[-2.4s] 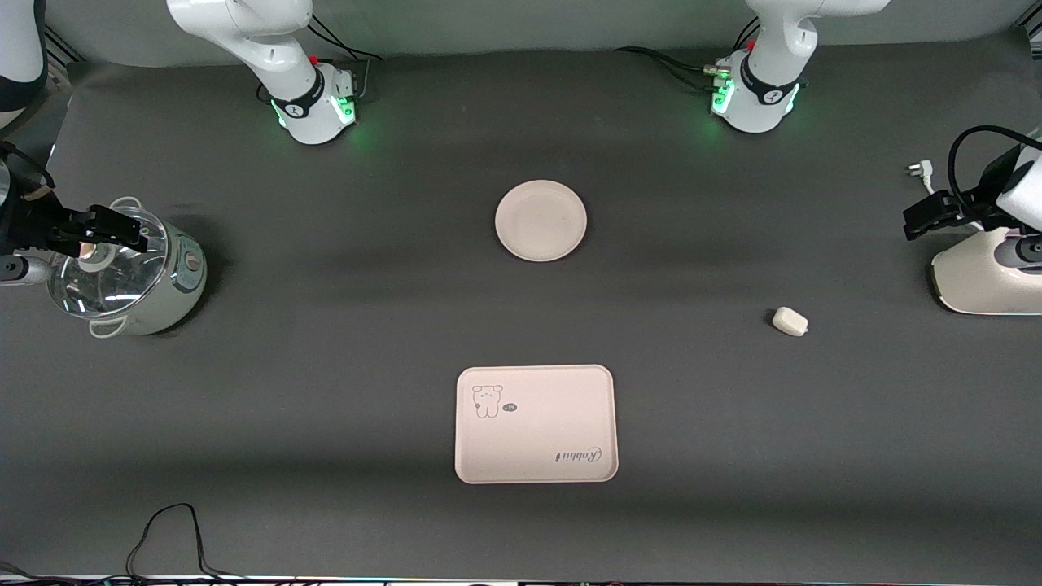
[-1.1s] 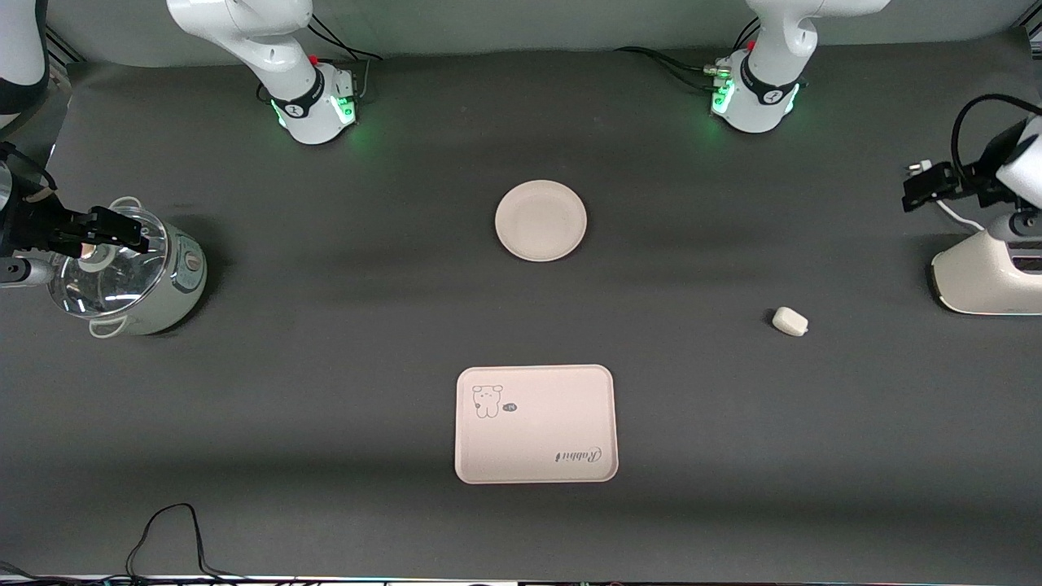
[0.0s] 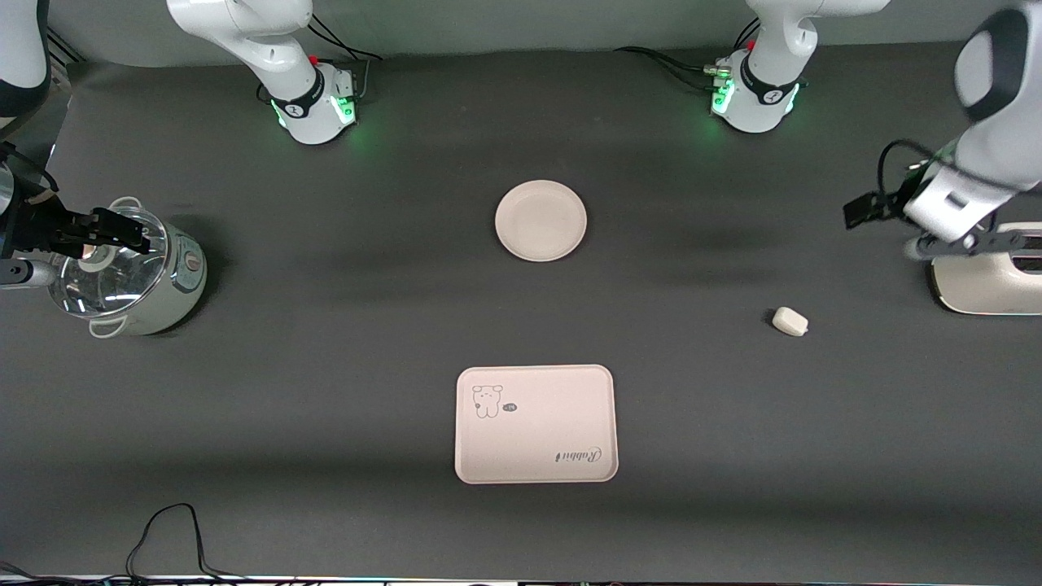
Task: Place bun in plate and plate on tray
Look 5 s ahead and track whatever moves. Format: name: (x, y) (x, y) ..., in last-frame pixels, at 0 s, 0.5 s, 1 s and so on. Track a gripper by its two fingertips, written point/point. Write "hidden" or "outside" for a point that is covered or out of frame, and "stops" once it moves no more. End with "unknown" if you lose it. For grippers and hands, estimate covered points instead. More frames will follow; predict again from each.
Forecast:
white bun: (790, 321) (790, 321) (790, 321) (802, 315) (815, 310) (860, 265) (920, 196) (856, 190) hidden hidden hidden
robot's left gripper: (850, 223)/(908, 218) (792, 303)/(839, 300) (772, 317)/(815, 314) (772, 316)/(807, 313) (785, 312)/(806, 310) (839, 250)/(865, 248) (893, 182)/(923, 179) (821, 181)/(851, 177) (656, 183)/(681, 177) (548, 186)/(567, 179) (526, 209)/(542, 203)

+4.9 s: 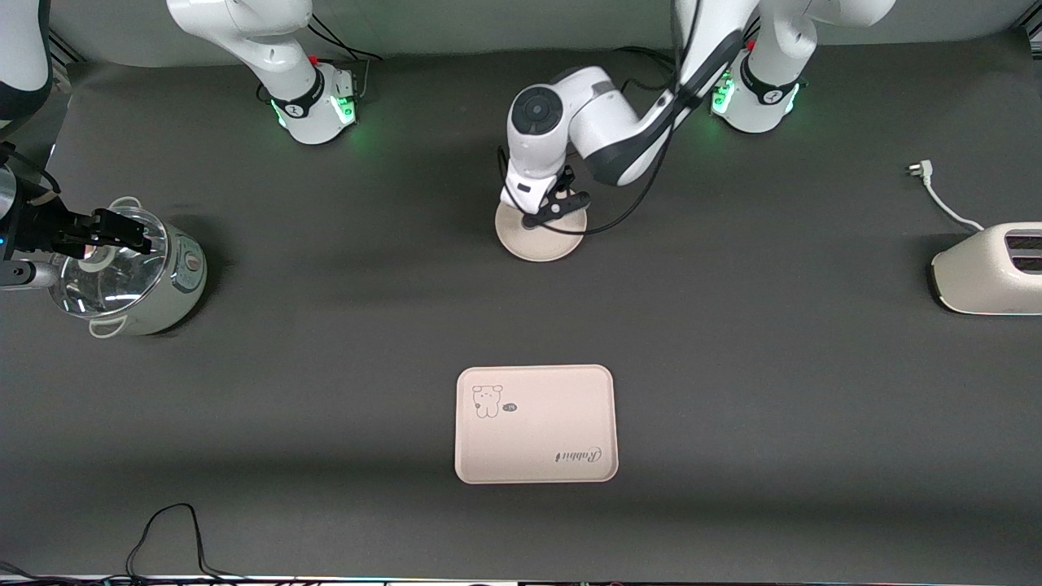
robot's left gripper: (529, 205)/(545, 198) (524, 212)/(540, 205) (514, 217)/(550, 202) (521, 233)/(558, 215) (619, 267)/(665, 248) (787, 258)/(844, 242) (889, 251)/(950, 234) (903, 255)/(968, 240) (904, 252)/(970, 237) (903, 247)/(969, 234) (901, 242)/(967, 229)
robot's right gripper: (86, 252)/(146, 248) (86, 252)/(146, 248) (86, 252)/(146, 248) (86, 252)/(146, 248) (86, 252)/(147, 248) (89, 251)/(150, 247) (118, 248)/(180, 239) (280, 200)/(341, 190) (424, 136)/(481, 121) (443, 155)/(496, 141) (453, 202)/(498, 194)

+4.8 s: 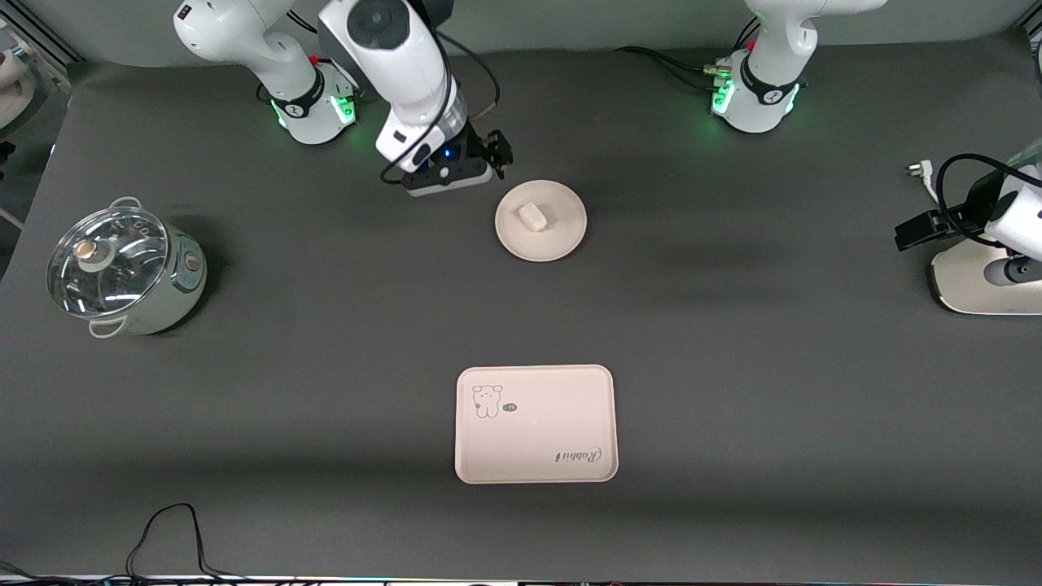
white bun: (532, 216) (532, 216) (532, 216) (532, 217) (531, 218) (534, 236) (534, 228) (534, 221) (529, 266) (535, 366) (537, 403)
round cream plate: (541, 220) (541, 220) (541, 220) (540, 220) (539, 221) (539, 239) (541, 235) (543, 231) (538, 279) (543, 376) (544, 412)
robot's right gripper: (450, 185)/(499, 175) (463, 217)/(505, 211) (475, 240)/(514, 236) (475, 244)/(512, 240) (483, 243)/(503, 241) (494, 242)/(496, 242) (493, 239)/(495, 239) (491, 225)/(493, 225) (483, 279)/(485, 279) (485, 378)/(487, 378) (491, 408)/(493, 408)

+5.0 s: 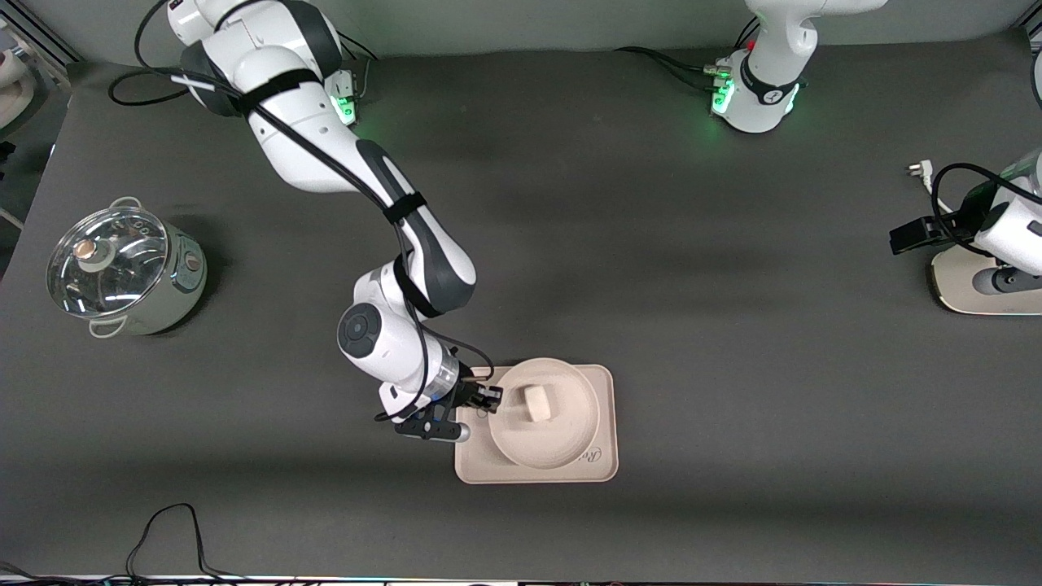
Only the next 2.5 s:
robot's left gripper: (896, 247)/(962, 237) (895, 241)/(961, 231) (883, 222)/(948, 213) (882, 222)/(947, 213) (889, 221)/(955, 212) (895, 222)/(962, 213)
robot's right gripper: (490, 408)/(492, 409) (489, 412)/(491, 412) (479, 413)/(501, 416) (435, 387)/(480, 390) (282, 303)/(335, 304) (148, 259)/(204, 255)

